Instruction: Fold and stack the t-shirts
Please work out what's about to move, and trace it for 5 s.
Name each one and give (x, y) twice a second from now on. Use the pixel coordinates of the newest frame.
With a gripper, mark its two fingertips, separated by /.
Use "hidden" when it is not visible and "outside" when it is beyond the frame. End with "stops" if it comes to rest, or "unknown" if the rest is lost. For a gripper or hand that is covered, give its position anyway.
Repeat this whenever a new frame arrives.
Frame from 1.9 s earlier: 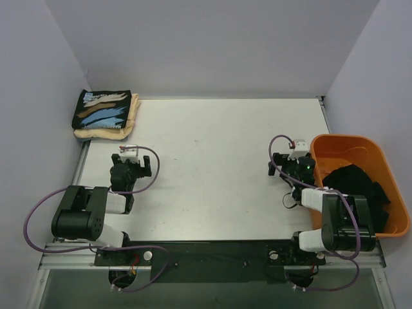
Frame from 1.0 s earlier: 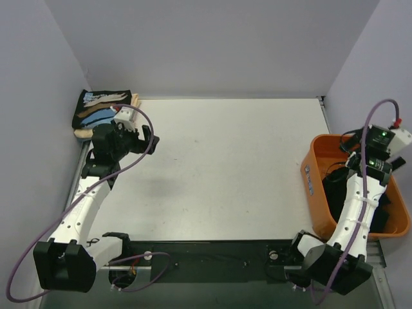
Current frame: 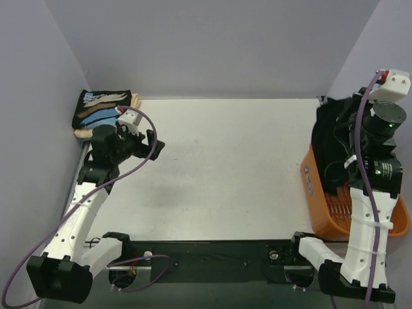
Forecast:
black t-shirt with blue star: (339, 143) (278, 156) (217, 170) (203, 173) (203, 173) (209, 173) (209, 172) (150, 114) (176, 171) (193, 177) (203, 177)
robot's left gripper: (145, 136)/(164, 143) (128, 115)/(151, 125) (120, 129)/(143, 136) (133, 144)/(152, 151) (128, 162)/(146, 165) (141, 163)/(155, 165) (147, 154)/(147, 154) (146, 62)/(146, 62) (193, 93)/(193, 93) (215, 92)/(215, 92) (196, 88)/(207, 102)
robot's right gripper: (348, 99)/(351, 100) (271, 76)/(273, 73) (204, 135)/(215, 131) (232, 168)/(250, 165) (238, 210)/(240, 209) (247, 204)/(272, 207) (195, 143)/(215, 139) (213, 118)/(232, 113) (230, 148)/(248, 136) (245, 164)/(265, 162) (256, 160)/(277, 161)

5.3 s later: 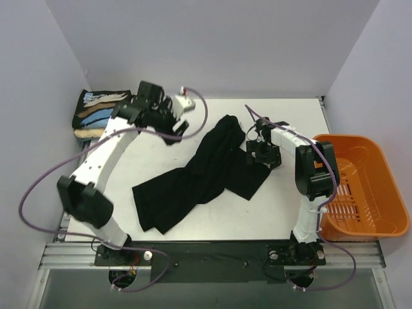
black t-shirt with blue star: (203, 177) (207, 175) (215, 166) (230, 172) (234, 186) (232, 191) (232, 191) (227, 171) (219, 137) (218, 179) (231, 177)
robot's left gripper: (172, 126)/(182, 141) (170, 207)/(172, 227) (169, 189)/(169, 189) (153, 165)/(153, 165) (138, 131)/(146, 138) (163, 175)/(164, 186) (162, 180)/(162, 181) (149, 115)/(149, 115) (51, 82)/(51, 82) (45, 88)/(45, 88) (135, 111)/(135, 111)
robot's right gripper: (251, 170)/(270, 170) (258, 176)/(260, 176) (270, 148)/(272, 149) (327, 135)/(330, 135) (290, 146)/(292, 147) (285, 150)/(287, 150) (285, 151)/(287, 152) (308, 119)/(310, 120) (390, 125)/(395, 125) outside (273, 73)/(275, 73)

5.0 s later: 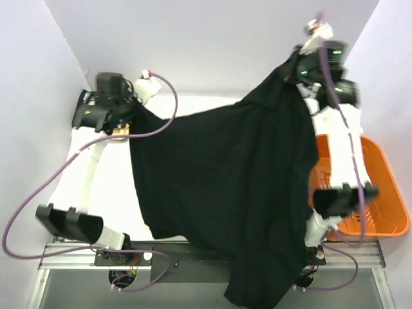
black t-shirt with blue star: (232, 176) (221, 175) (219, 142) (219, 144) (219, 144) (220, 141) (220, 136) (222, 140) (224, 155) stops
robot's left gripper: (133, 108)/(133, 108) (147, 118)/(147, 118) (145, 100)/(145, 100) (141, 101)/(154, 111) (144, 162)/(150, 171) (147, 166)/(152, 173) (127, 130)/(127, 130) (119, 146)/(119, 147) (151, 194)/(152, 203) (160, 195)/(163, 204) (162, 195)/(163, 199)
robot's right gripper: (277, 69)/(280, 69) (252, 105)/(253, 106) (268, 78)/(269, 79) (261, 100)/(279, 111) (258, 180)/(276, 184) (256, 205)/(263, 208) (289, 140)/(290, 141) (301, 139)/(302, 140) (291, 151)/(293, 153) stops

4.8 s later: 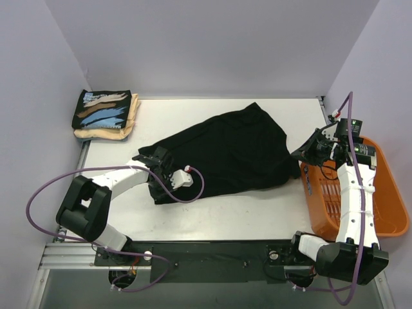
black t-shirt with blue star: (224, 155) (225, 154) (225, 148) (225, 134) (214, 109) (205, 79) (188, 104) (172, 127) (172, 127) (183, 133) (206, 147)
robot's left gripper: (162, 199)/(162, 199) (161, 194)/(161, 194) (135, 119)/(135, 119) (78, 74)/(78, 74) (97, 38)/(97, 38) (96, 12)/(96, 12) (113, 117)/(113, 117) (121, 159)/(121, 159) (120, 159)/(120, 159) (120, 159)/(120, 159) (117, 150)/(117, 150)
robot's right gripper: (291, 154)/(293, 155) (293, 154)/(294, 155) (314, 118)/(316, 119) (341, 91)/(343, 92) (320, 17)/(320, 19) outside (283, 134)/(284, 135) (220, 162)/(235, 161) (208, 160)/(221, 159) (218, 159)/(220, 159) (273, 147)/(274, 147)

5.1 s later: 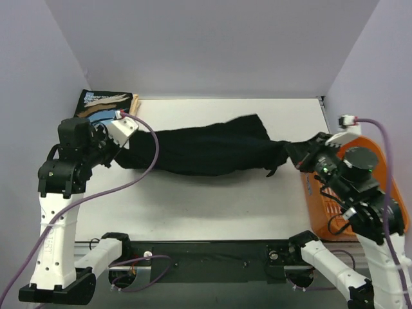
black t-shirt with blue star: (209, 149) (228, 134) (230, 80) (235, 86) (218, 153) (212, 171) (214, 162) (214, 158) (214, 155) stops
robot's left gripper: (117, 145)/(117, 145) (134, 72)/(134, 72) (130, 16)/(130, 16) (129, 69)/(129, 69) (132, 190)/(132, 190) (131, 197)/(131, 197) (130, 168)/(130, 168) (126, 164)/(126, 164) (127, 165)/(127, 165) (124, 147)/(131, 154) (139, 179)/(141, 191)
robot's right gripper: (283, 143)/(285, 143) (295, 61)/(297, 62) outside (304, 81)/(305, 82) (258, 204)/(259, 205) (260, 197)/(262, 197) (257, 160)/(259, 161) (263, 155)/(264, 155) (261, 152)/(263, 153) (259, 140)/(275, 144) (267, 179)/(282, 184)

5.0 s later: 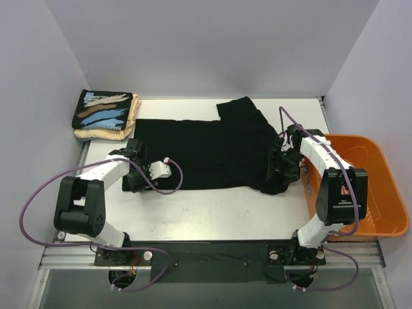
black t-shirt with blue star: (214, 153) (212, 153) (204, 162) (202, 166) stops
robot's left gripper: (139, 179)/(141, 191) (136, 181)/(136, 181) (126, 200)/(126, 200) (119, 181)/(123, 197) (120, 179)/(126, 189) (124, 186)/(124, 186) (122, 178)/(123, 180) (130, 181)/(132, 186) (130, 191)/(130, 193) (127, 189)/(127, 189) (122, 182)/(124, 187)
robot's right gripper: (267, 179)/(282, 184) (279, 180)/(280, 180) (276, 183)/(278, 184) (273, 184)/(284, 186) (260, 168)/(272, 169) (260, 173)/(262, 173) (264, 167)/(266, 167) (262, 167)/(264, 168) (264, 167)/(265, 167) stops

